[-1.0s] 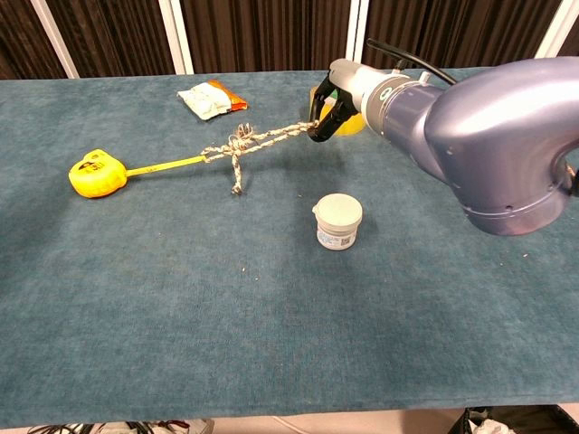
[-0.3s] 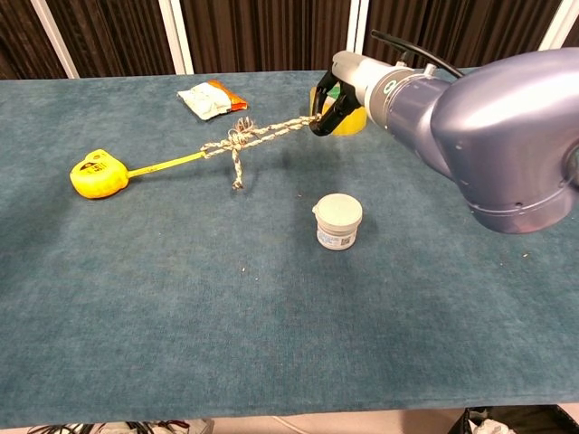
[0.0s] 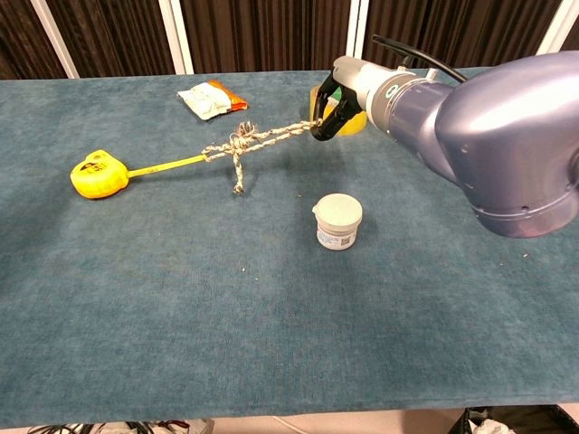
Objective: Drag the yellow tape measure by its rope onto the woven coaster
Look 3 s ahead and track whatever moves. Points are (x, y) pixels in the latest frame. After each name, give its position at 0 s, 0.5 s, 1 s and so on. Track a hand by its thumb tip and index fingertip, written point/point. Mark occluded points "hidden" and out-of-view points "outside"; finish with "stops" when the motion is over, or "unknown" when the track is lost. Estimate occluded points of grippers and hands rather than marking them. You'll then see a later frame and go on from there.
yellow tape measure: (100, 175) (116, 180) (210, 190) (317, 187) (403, 177) (451, 169) (470, 165)
knotted beige rope: (252, 142) (271, 134) (358, 107) (461, 81) (535, 68) (564, 74) (553, 127)
black robot hand: (316, 134)/(316, 123) (336, 121)/(335, 108) (423, 78)/(422, 65) (483, 57)/(486, 41) outside outside (538, 61)/(572, 5)

